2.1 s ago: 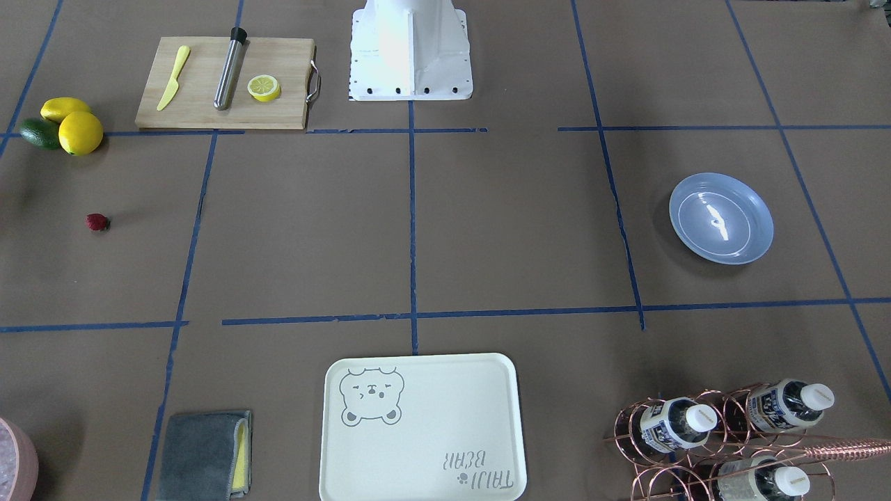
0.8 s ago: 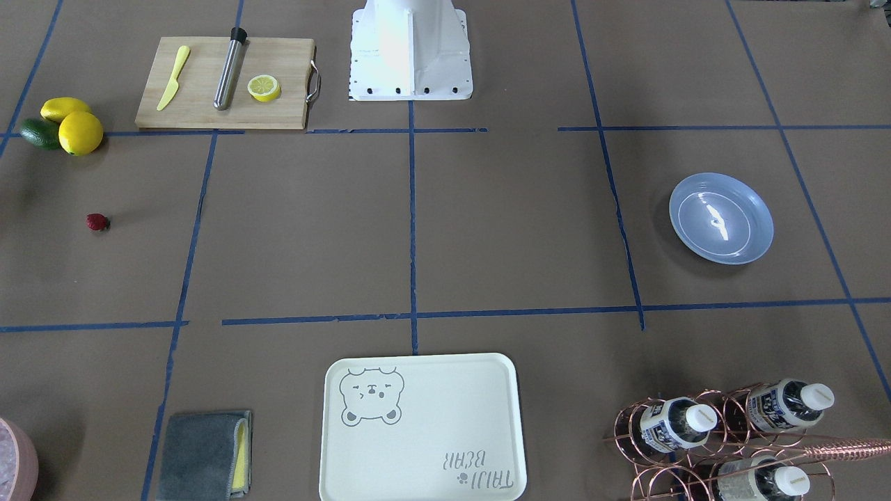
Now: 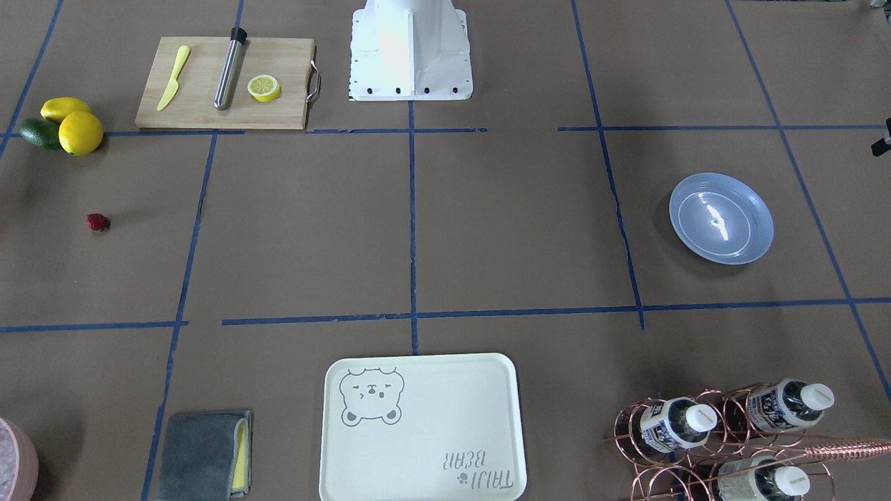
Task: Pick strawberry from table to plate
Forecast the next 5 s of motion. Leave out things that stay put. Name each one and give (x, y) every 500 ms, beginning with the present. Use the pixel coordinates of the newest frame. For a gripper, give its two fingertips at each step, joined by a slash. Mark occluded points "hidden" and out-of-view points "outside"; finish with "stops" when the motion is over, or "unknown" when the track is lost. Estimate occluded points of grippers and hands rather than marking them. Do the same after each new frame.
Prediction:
blue plate: (721, 218) (721, 218) (721, 218) (721, 218) (721, 218) (721, 218) (715, 217) (677, 219) (520, 209) (440, 209) (422, 216)
robot's left gripper: outside/(865, 160) (858, 204)/(816, 187) (805, 218)/(765, 208) (788, 223)/(752, 214) (780, 227)/(746, 220) (774, 230)/(742, 223) (754, 229)/(750, 228) (712, 224)/(710, 224) (548, 215)/(546, 214) (453, 203)/(451, 203) (451, 220)/(448, 219)

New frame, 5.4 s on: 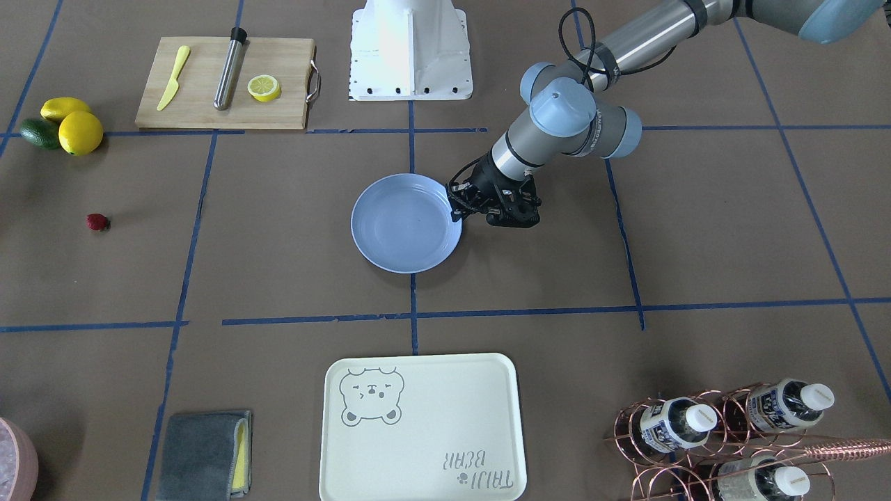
red strawberry: (97, 223) (97, 223) (97, 223) (97, 223) (97, 223) (97, 223) (97, 223) (98, 222) (98, 222) (124, 221) (193, 220)
robot's left gripper: (452, 223)/(450, 222) (467, 229)/(448, 228) (475, 225)/(451, 221) (476, 224)/(451, 220) (477, 224)/(451, 220) (478, 224)/(452, 221) (478, 224)/(452, 221) (478, 224)/(451, 220) (478, 223)/(451, 219) (479, 221)/(452, 217) (508, 217)/(481, 212)
robot's right gripper: outside outside (38, 194)/outside (104, 211)/(54, 215) (117, 218)/(68, 221) (122, 227)/(77, 231) (115, 228)/(91, 231) (115, 225)/(90, 228) (112, 224)/(92, 226) (122, 221)/(105, 223) (203, 223)/(187, 225)

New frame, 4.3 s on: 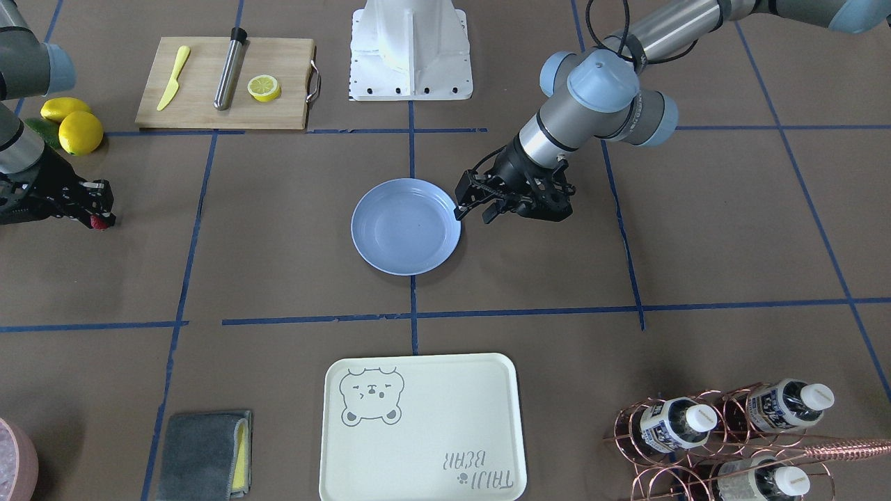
red strawberry: (99, 221) (168, 220) (237, 220) (305, 219) (374, 219) (405, 220) stops
robot's left gripper: (479, 223)/(453, 219) (490, 216)/(463, 211) (557, 227)/(530, 220) (669, 221)/(640, 211) (724, 212)/(693, 202) (728, 211)/(698, 202) (729, 212)/(698, 202) (729, 212)/(698, 202) (729, 212)/(698, 202) (730, 213)/(698, 203) (737, 211)/(705, 201)
robot's right gripper: (113, 223)/(96, 225) (164, 221)/(147, 223) (293, 221)/(276, 221) (390, 206)/(374, 204) (414, 224)/(398, 220) (416, 228)/(401, 224) (415, 230)/(399, 226) (413, 232)/(398, 228) (413, 233)/(397, 228) (418, 234)/(393, 227) (425, 229)/(381, 217)

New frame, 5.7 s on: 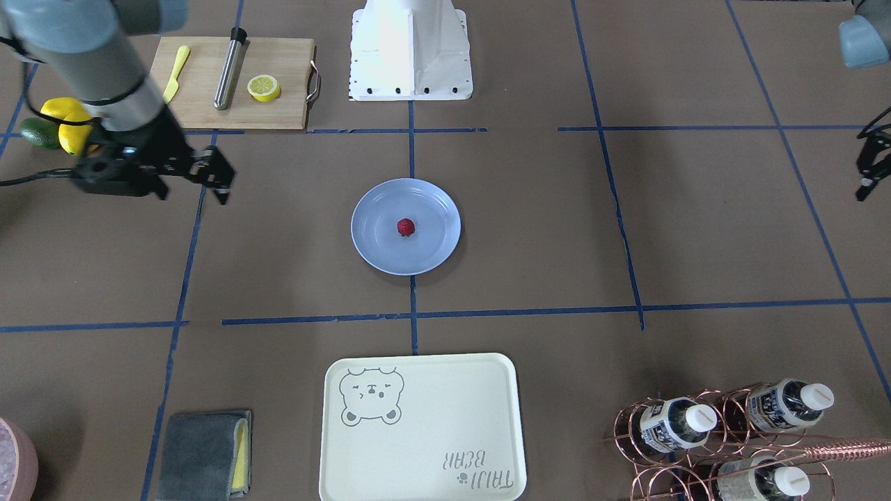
robot's left gripper: outside/(878, 198) outside outside outside outside outside outside outside outside stops
robot's right gripper: (198, 200)/(141, 198) outside outside outside stops

